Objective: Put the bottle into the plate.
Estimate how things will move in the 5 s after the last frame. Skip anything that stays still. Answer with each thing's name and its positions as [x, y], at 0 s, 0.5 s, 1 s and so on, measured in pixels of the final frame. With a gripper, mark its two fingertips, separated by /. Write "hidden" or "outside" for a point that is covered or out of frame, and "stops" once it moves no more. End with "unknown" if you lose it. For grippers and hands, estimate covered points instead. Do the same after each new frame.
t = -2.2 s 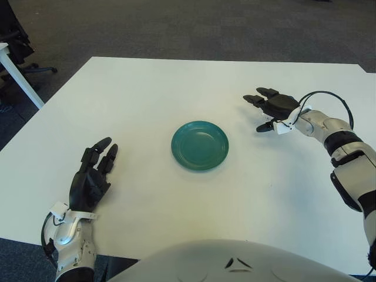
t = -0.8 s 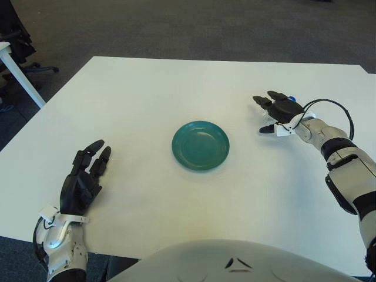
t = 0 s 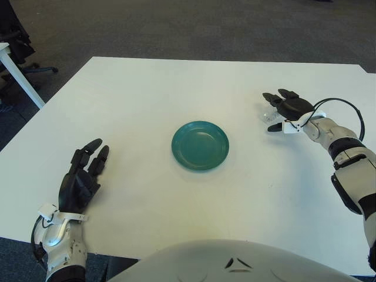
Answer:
clear plastic bottle with blue cap: [277, 110] [276, 109] [274, 107] [274, 107] [274, 108] [274, 109] [274, 110] [274, 112] [277, 115] [281, 120] [281, 120]
left gripper: [79, 172]/[100, 140] [79, 172]/[100, 139] [78, 171]/[100, 139] [74, 172]/[97, 141] [73, 175]/[96, 143] [71, 177]/[96, 145] [73, 179]/[97, 146] [78, 178]/[101, 146] [82, 177]/[104, 145] [85, 176]/[106, 144] [86, 175]/[107, 143]
right gripper: [269, 129]/[263, 94] [271, 129]/[267, 94] [273, 129]/[268, 94] [274, 130]/[270, 95] [274, 131]/[271, 95] [274, 132]/[272, 95] [274, 133]/[271, 96] [275, 133]/[271, 98] [275, 135]/[272, 104] [275, 138]/[274, 112] [276, 138]/[274, 114]

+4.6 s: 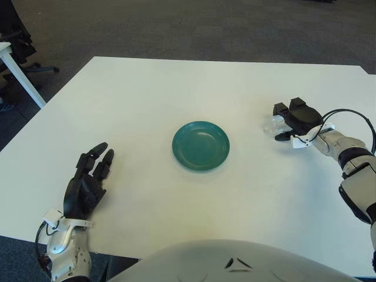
clear plastic bottle with blue cap: [281, 120] [281, 120] [278, 119] [274, 116] [263, 105] [251, 99] [230, 110] [208, 121] [198, 125] [197, 130] [199, 129]
left gripper: [85, 176]/[106, 143] [86, 175]/[107, 143] [88, 174]/[108, 142] [90, 172]/[109, 141] [91, 171]/[110, 139] [93, 169]/[110, 138] [100, 167]/[116, 136] [107, 165]/[122, 134] [112, 164]/[125, 133] [117, 163]/[129, 133] [118, 163]/[130, 133]
right gripper: [276, 138]/[274, 114] [276, 138]/[274, 114] [273, 137]/[271, 113] [269, 134]/[267, 110] [258, 123]/[254, 99] [248, 116]/[243, 92] [230, 127]/[219, 105] [211, 138]/[195, 117] [203, 144]/[185, 122] [202, 148]/[183, 126] [204, 147]/[186, 125]

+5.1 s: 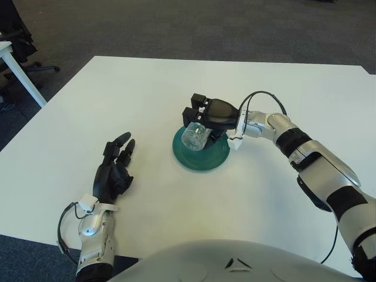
clear plastic bottle with blue cap: [199, 129] [201, 130] [202, 132] [204, 136] [204, 136] [204, 135] [205, 135] [208, 137] [217, 135] [219, 137] [220, 137]
right gripper: [204, 147]/[186, 125] [206, 148]/[187, 126] [208, 151]/[189, 129] [219, 148]/[179, 122] [219, 148]/[177, 118] [219, 147]/[178, 116] [219, 148]/[179, 117] [222, 150]/[181, 120] [229, 150]/[189, 121] [232, 153]/[189, 127] [234, 152]/[191, 127]

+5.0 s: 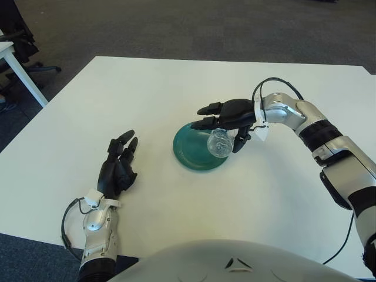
clear plastic bottle with blue cap: [220, 137] [219, 137] [216, 137] [212, 135] [207, 134] [206, 134] [210, 132] [212, 132] stops
left gripper: [123, 159]/[133, 131] [129, 157]/[138, 128] [135, 155]/[143, 127] [145, 158]/[150, 131] [155, 161]/[157, 134] [159, 160]/[159, 134] [160, 158]/[161, 132] [162, 154]/[163, 129] [164, 151]/[164, 127] [165, 148]/[164, 124] [165, 146]/[163, 123]
right gripper: [234, 152]/[191, 127] [232, 150]/[190, 129] [230, 149]/[188, 129] [224, 148]/[185, 126] [219, 147]/[182, 123] [218, 147]/[180, 122] [222, 143]/[184, 124] [223, 142]/[187, 125] [223, 142]/[186, 125] [224, 142]/[187, 125] [227, 142]/[188, 127]

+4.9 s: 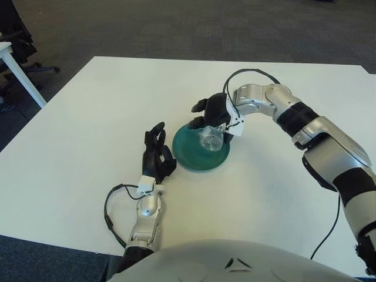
clear plastic bottle with blue cap: [213, 133] [215, 132] [211, 129] [203, 121] [198, 112] [195, 107] [195, 104] [200, 108] [204, 106] [201, 99] [204, 114]
left gripper: [165, 146]/[163, 123] [163, 145]/[161, 122] [158, 142]/[155, 120] [147, 140]/[146, 120] [141, 140]/[140, 120] [141, 140]/[140, 120] [142, 139]/[141, 120] [143, 137]/[141, 118] stops
right gripper: [226, 143]/[188, 127] [228, 140]/[190, 126] [225, 138]/[183, 124] [216, 132]/[177, 117] [209, 127]/[172, 107] [205, 123]/[168, 98] [206, 121]/[169, 93] [212, 123]/[175, 97] [216, 121]/[177, 94] [211, 116]/[175, 84] [216, 128]/[179, 101]

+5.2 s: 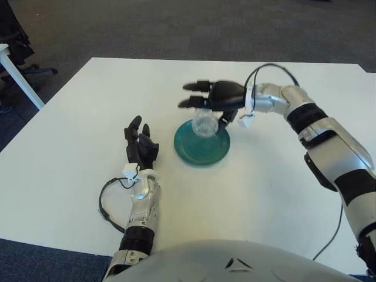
clear plastic bottle with blue cap: [205, 119] [202, 115] [203, 116] [202, 97] [207, 120] [201, 97] [199, 79] [199, 96] [205, 112] stops
left gripper: [141, 135]/[140, 116] [139, 135]/[138, 115] [140, 135]/[138, 115] [142, 134]/[140, 115] [144, 133]/[140, 114] [145, 131]/[143, 112] [145, 130]/[144, 111] stops
right gripper: [219, 132]/[179, 106] [214, 129]/[172, 96] [215, 130]/[171, 96] [213, 114]/[169, 72] [221, 130]/[176, 104] [213, 112]/[167, 79] [210, 97]/[164, 59] [210, 112]/[168, 80] [217, 124]/[176, 99] [216, 122]/[173, 96] [218, 122]/[172, 95]

